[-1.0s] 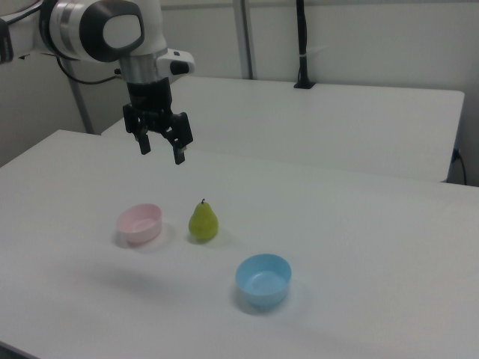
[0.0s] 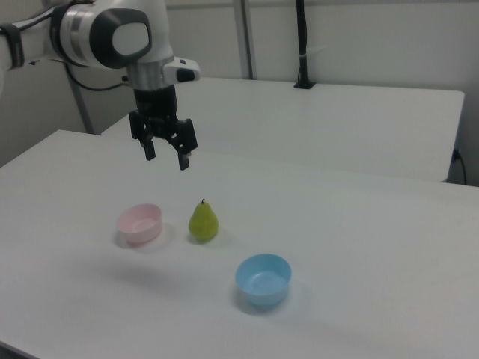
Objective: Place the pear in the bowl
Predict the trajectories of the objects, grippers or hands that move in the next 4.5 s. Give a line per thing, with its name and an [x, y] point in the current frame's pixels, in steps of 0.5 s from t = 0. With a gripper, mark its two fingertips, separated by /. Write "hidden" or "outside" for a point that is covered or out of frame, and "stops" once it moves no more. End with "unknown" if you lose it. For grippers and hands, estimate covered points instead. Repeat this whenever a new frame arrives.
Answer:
green pear: [204, 222] [204, 222] [204, 222] [207, 223] [191, 203] [172, 183] [157, 197] [142, 212] [137, 218] [138, 218]
gripper: [185, 168]/[154, 159] [211, 191]/[181, 185] [216, 215]/[187, 211] [215, 220]/[198, 219] [212, 196]/[195, 195] [173, 178]/[155, 177] [149, 186]/[132, 186] [148, 213]/[130, 213] [154, 188]/[124, 187] [190, 160]/[160, 153]

